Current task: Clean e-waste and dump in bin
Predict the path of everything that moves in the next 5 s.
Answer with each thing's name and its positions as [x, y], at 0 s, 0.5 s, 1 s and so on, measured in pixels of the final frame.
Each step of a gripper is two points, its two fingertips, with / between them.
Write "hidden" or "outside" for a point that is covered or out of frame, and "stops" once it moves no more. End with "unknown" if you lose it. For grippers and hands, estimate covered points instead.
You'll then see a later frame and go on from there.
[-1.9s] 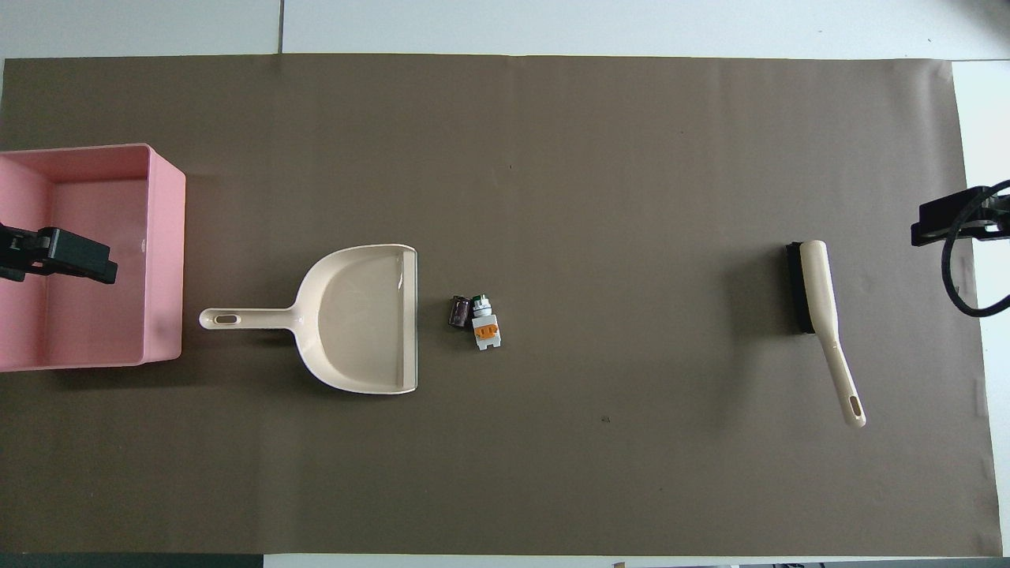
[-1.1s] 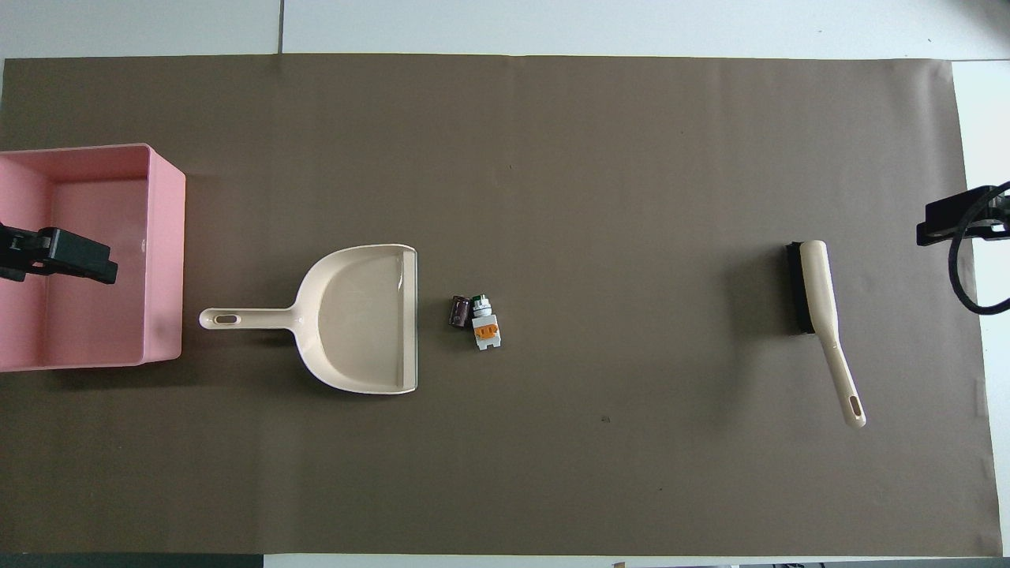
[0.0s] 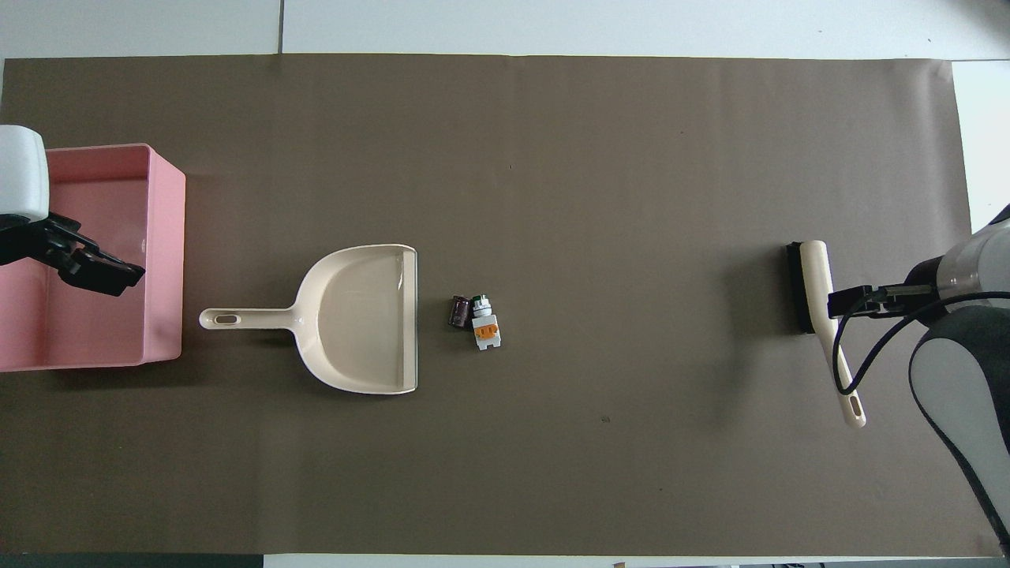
beige dustpan: [341, 319] [341, 319] [341, 319] [341, 319] [341, 319] [341, 311] [331, 296] [327, 298] [337, 300] [345, 301] [346, 303]
beige hand brush with black bristles: [822, 320] [822, 320] [822, 320] [823, 320] [824, 316] [769, 286] [684, 295] [605, 337] [533, 360] [466, 368] [410, 364]
small dark capacitor: [459, 311] [459, 311] [459, 311] [459, 311] [459, 311] [459, 311] [459, 311] [459, 311] [459, 311] [434, 304] [388, 293]
white, orange and green push-button switch: [486, 323] [486, 323] [486, 323] [486, 323] [486, 323] [486, 323] [486, 323] [486, 323] [482, 323] [448, 325] hidden
robot's left gripper: [128, 273]/[67, 230] [180, 288]/[157, 228] [231, 306]/[226, 248] [257, 321]/[254, 268] [265, 329]/[264, 279] [272, 318]/[272, 298] [263, 306]/[262, 285] [249, 302]/[250, 281] [268, 305]/[268, 284] [278, 310]/[277, 290] [276, 313]/[276, 293]
robot's right gripper: [905, 308]/[835, 308] [871, 353]/[811, 352] [862, 365]/[805, 365] [845, 364]/[815, 365] [837, 361]/[821, 361] [798, 326]/[780, 328] [698, 338]/[680, 339] [612, 385]/[595, 385] [542, 404]/[527, 404] [477, 416]/[462, 416] [394, 406]/[378, 406]

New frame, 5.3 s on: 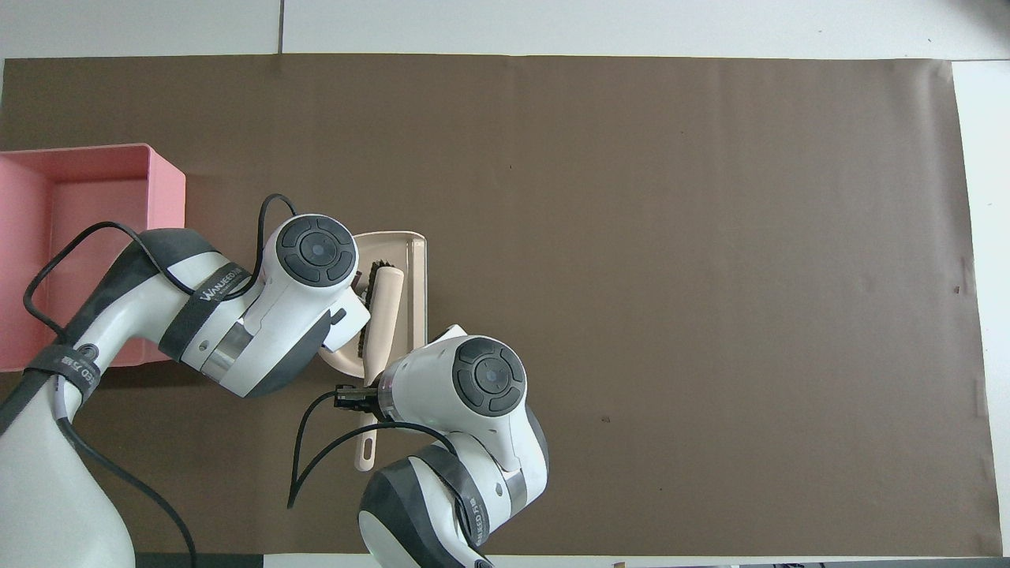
beige dustpan: [349, 305] [348, 299] [327, 288] [268, 271] [154, 252] [48, 252] [0, 253] [0, 247] [0, 249] [0, 249] [9, 250]
beige hand brush with black bristles: [377, 355] [478, 325] [662, 308] [796, 308] [836, 317] [829, 318] [825, 319] [821, 324] stops
small dark capacitor: [360, 286] [351, 275] [323, 259] [265, 237] [156, 216] [73, 215] hidden [0, 219] [118, 257] hidden hidden
white, orange and green push-button switch: hidden [363, 301] [343, 292] [284, 275] [171, 257] [59, 256] [0, 253] [3, 246] [94, 276] [123, 270] [123, 270]
robot's left gripper: [281, 312]/[282, 291] [277, 302]/[278, 282] [264, 297]/[265, 277] [192, 276]/[194, 253] [66, 258]/[70, 234] outside outside outside outside outside outside
robot's right gripper: [376, 403]/[359, 402] [475, 382]/[457, 380] [687, 357]/[669, 356] [830, 354]/[812, 356] [852, 365]/[836, 365] [845, 363]/[828, 364] [840, 365]/[823, 366] [839, 370]/[820, 371] [869, 348]/[809, 355] [904, 261]/[830, 266] [1008, 235]/[913, 232]

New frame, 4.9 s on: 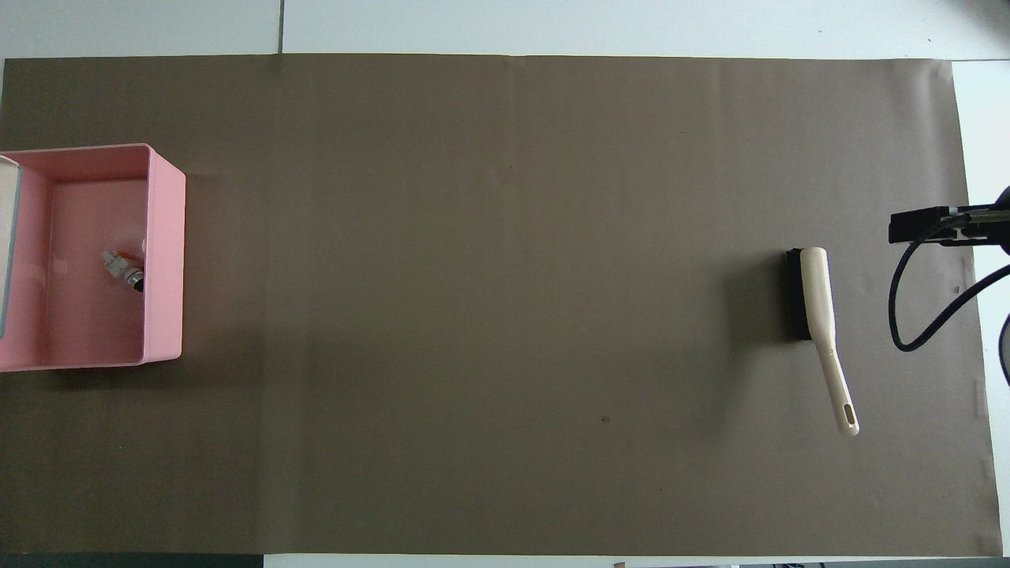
beige dustpan: [0, 249] [72, 252] [236, 279] [310, 294] [341, 304] stops
robot's left gripper: outside outside [146, 286]/[148, 262] [233, 293]/[235, 273] [264, 302]/[268, 282] [266, 307]/[269, 277] [226, 327]/[199, 270] [156, 313]/[96, 281] [89, 275]/[9, 267] [27, 250]/outside [33, 252]/outside
robot's right gripper: [992, 232]/[900, 231] outside/[942, 247] outside/[921, 248] outside/[921, 255] outside/[924, 255] outside/[923, 257] outside/[918, 257] outside/[914, 253] [1004, 257]/[909, 249] [994, 249]/[901, 241] [992, 250]/[900, 241]

